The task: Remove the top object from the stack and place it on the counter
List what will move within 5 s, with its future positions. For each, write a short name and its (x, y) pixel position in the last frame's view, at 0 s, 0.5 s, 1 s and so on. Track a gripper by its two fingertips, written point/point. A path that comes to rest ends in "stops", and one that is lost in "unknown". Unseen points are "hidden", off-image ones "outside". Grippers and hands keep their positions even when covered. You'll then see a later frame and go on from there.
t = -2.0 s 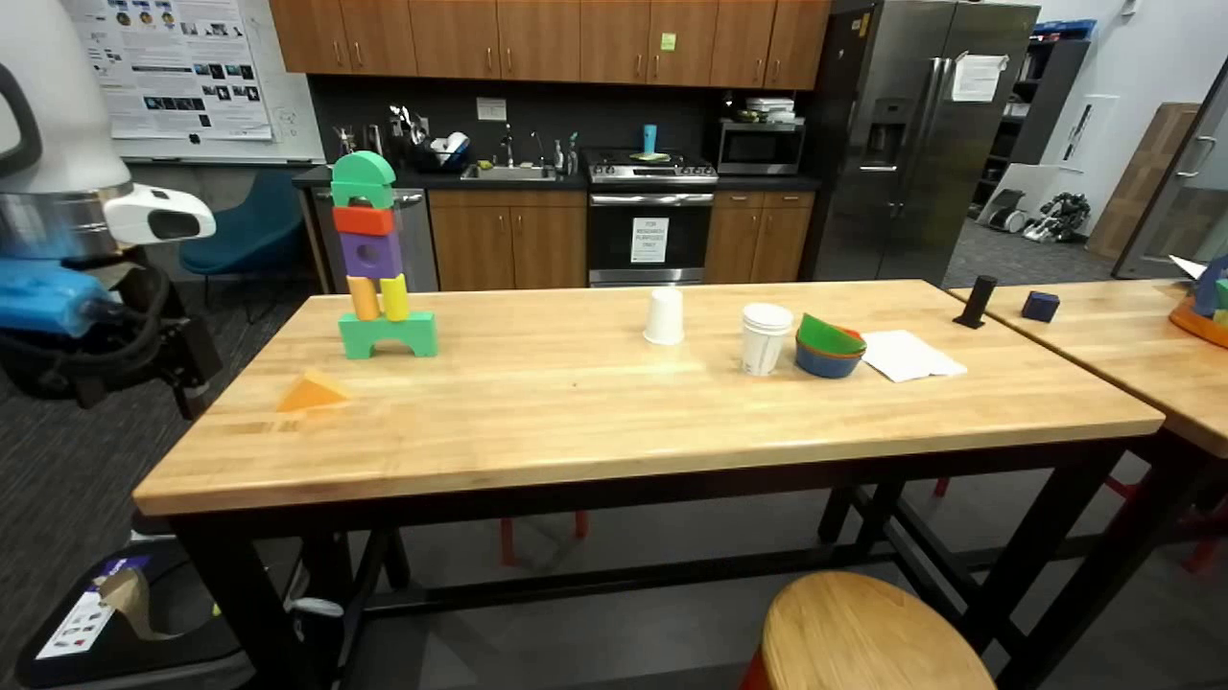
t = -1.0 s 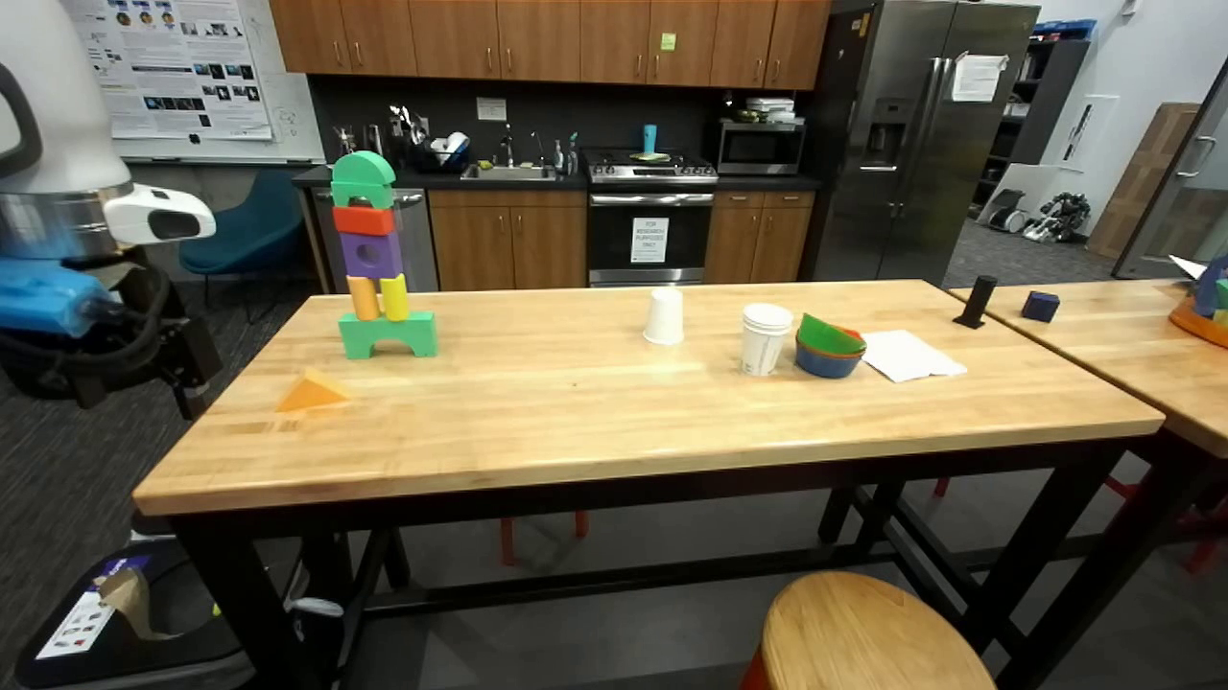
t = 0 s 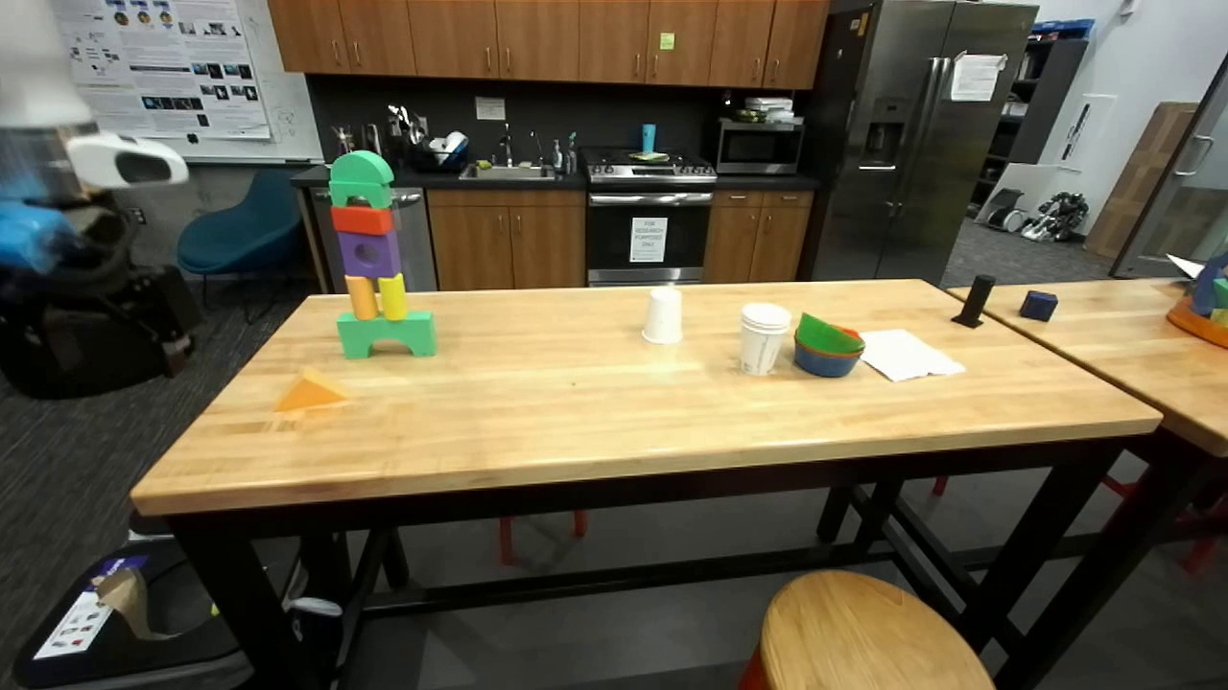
robot gripper: (173, 372)/(54, 372) (157, 334)/(39, 331) (155, 332)/(38, 328) (155, 332)/(38, 328) (141, 284)/(20, 286) (173, 241)/(71, 248) (218, 207)/(142, 218) (228, 193)/(155, 201) (237, 178)/(168, 184) (255, 160)/(192, 163) (288, 135)/(240, 136)

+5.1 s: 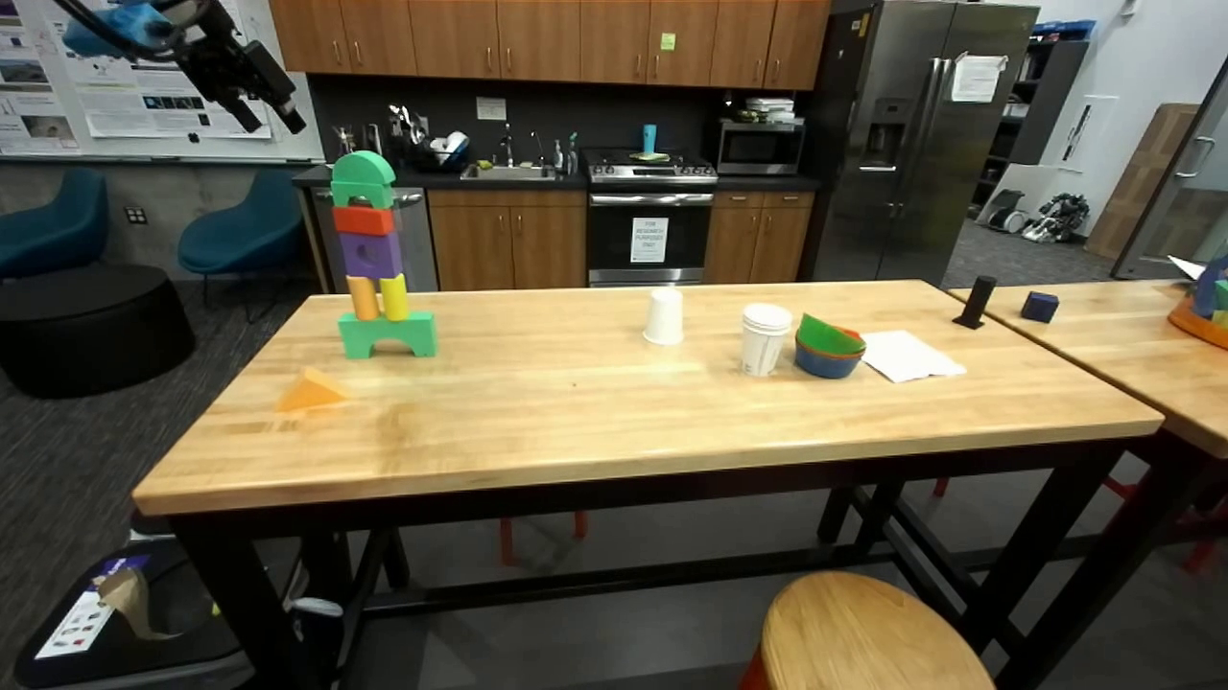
robot gripper: (297, 128)/(253, 128) (263, 107)/(225, 100) (254, 116)/(221, 105) (231, 133)/(221, 114) (223, 153)/(245, 133) (227, 171)/(260, 155) (228, 174)/(261, 159) (249, 171)/(281, 154) (285, 156)/(314, 137) (310, 157)/(336, 139) (334, 163)/(359, 146)

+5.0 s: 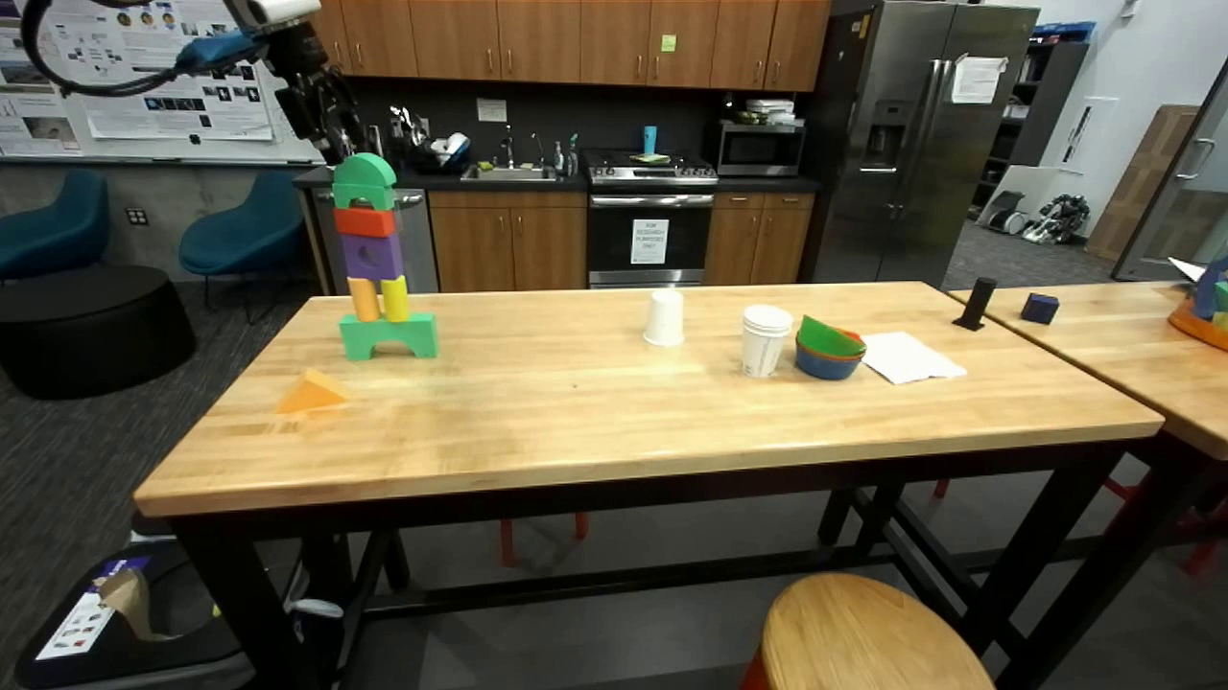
green semicircle block: (363, 169) (363, 169) (363, 169) (363, 169) (366, 169) (360, 141) (355, 82) (374, 102) (398, 221) (413, 301) (410, 330)
robot gripper: (334, 163)/(359, 146) (342, 165)/(365, 148) (345, 171)/(368, 151) (350, 172)/(370, 154) (359, 172)/(365, 161) (351, 145)/(359, 134) (347, 86)/(354, 76) (363, 106)/(371, 96) (387, 225)/(400, 213) (401, 303)/(419, 288) (398, 332)/(417, 317)

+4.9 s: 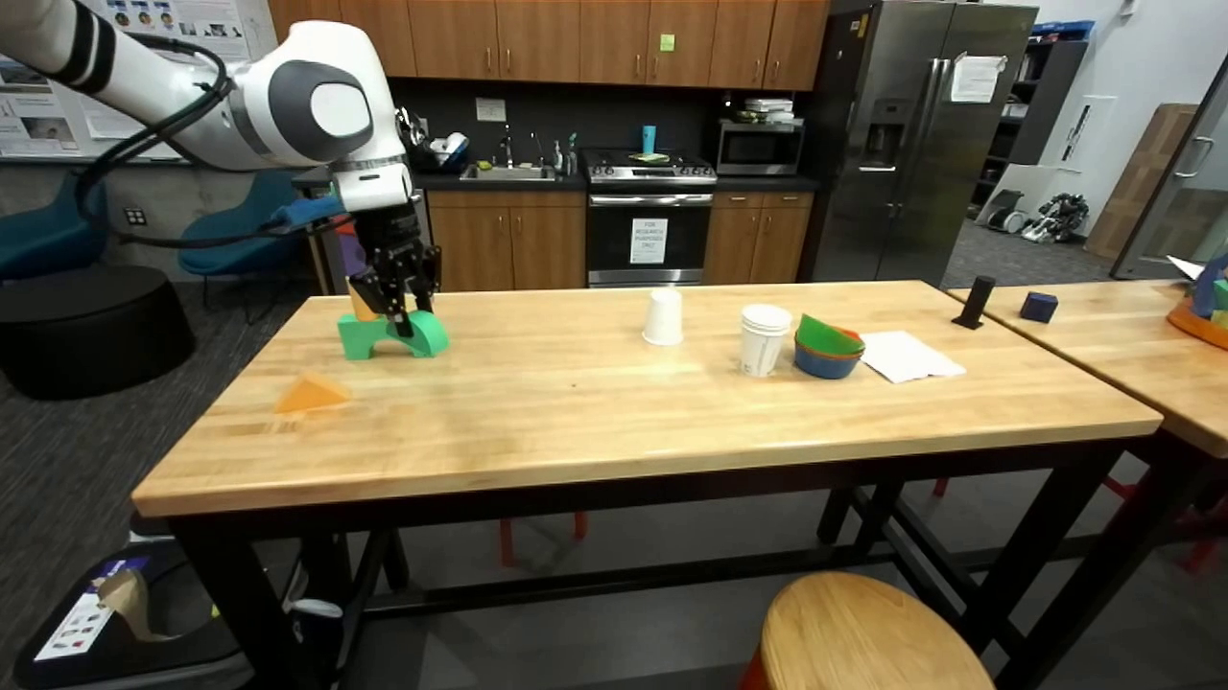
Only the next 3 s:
green semicircle block: (418, 333) (388, 319) (357, 305) (328, 291) (327, 294) (338, 316) (357, 351)
robot gripper: (405, 335)/(426, 320) (380, 321)/(392, 307) (355, 307)/(358, 294) (332, 293)/(326, 282) (331, 296)/(325, 284) (342, 319)/(336, 307) (359, 355)/(353, 343)

